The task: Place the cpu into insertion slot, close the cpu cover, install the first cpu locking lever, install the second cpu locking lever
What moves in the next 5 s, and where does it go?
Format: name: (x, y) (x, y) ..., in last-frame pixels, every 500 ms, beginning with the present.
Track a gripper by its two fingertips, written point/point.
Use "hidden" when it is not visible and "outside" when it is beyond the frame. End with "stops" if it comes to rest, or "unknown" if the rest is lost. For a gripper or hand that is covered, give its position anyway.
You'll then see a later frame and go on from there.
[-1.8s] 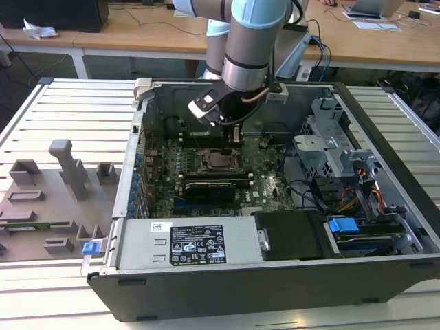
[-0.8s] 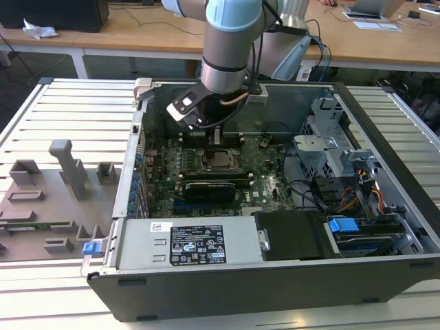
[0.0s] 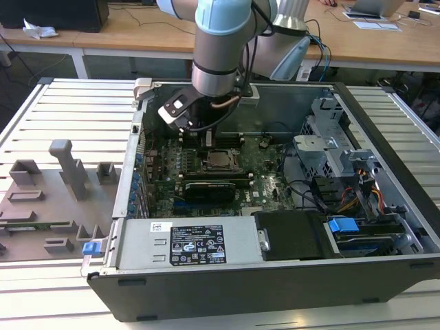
metal CPU socket cover: (203, 157) (203, 157) (203, 157) (203, 157) (204, 157) (204, 157) (205, 157) (208, 157) (215, 159) (219, 160) (220, 160)
gripper: (203, 156)/(203, 156) (203, 156)/(203, 155) (203, 157)/(203, 156) (205, 157)/(205, 157) (208, 153)/(208, 153) (206, 154)/(206, 154) (205, 157)/(205, 156) (205, 157)/(205, 156) (211, 156)/(211, 156) (216, 155)/(216, 154) (218, 153)/(218, 153)

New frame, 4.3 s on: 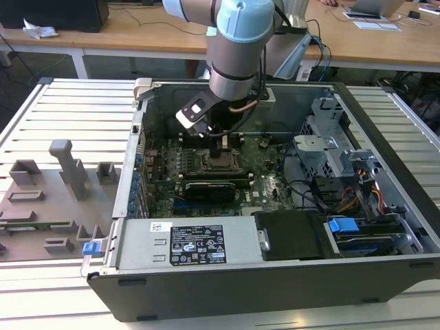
gripper: (215, 156)/(215, 156) (217, 152)/(217, 151) (219, 154)/(219, 154) (219, 147)/(219, 147) (220, 137)/(220, 137) (220, 134)/(220, 134) (221, 128)/(221, 128) (221, 123)/(221, 123) (222, 120)/(222, 119) stops

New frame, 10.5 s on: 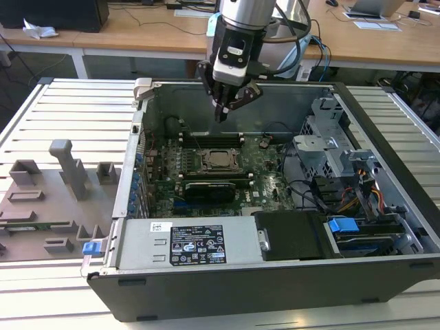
gripper: (220, 121)/(220, 121) (220, 122)/(220, 121) (220, 122)/(220, 122) (220, 120)/(220, 120) (220, 120)/(220, 120) (229, 121)/(228, 121) stops

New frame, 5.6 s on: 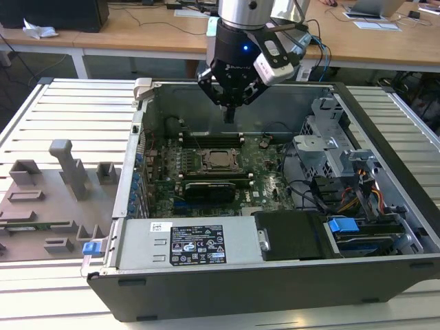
gripper: (229, 122)/(228, 122) (229, 122)/(228, 122) (229, 122)/(228, 122) (228, 121)/(228, 121) (228, 120)/(228, 120) (228, 120)/(228, 120) (228, 120)/(228, 120) (226, 120)/(226, 120) (218, 120)/(218, 120) (210, 121)/(210, 121) (205, 122)/(204, 122)

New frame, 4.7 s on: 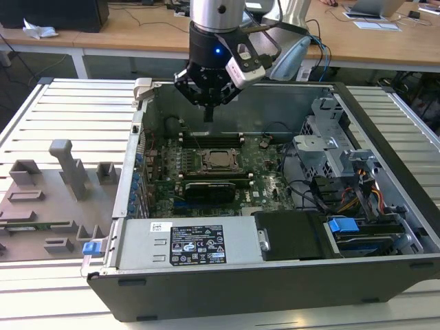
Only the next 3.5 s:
gripper: (208, 121)/(208, 121) (204, 123)/(204, 123) (203, 126)/(203, 126) (203, 128)/(202, 128) (202, 130)/(202, 130) (202, 132)/(202, 132) (202, 134)/(201, 134) (201, 137)/(201, 137)

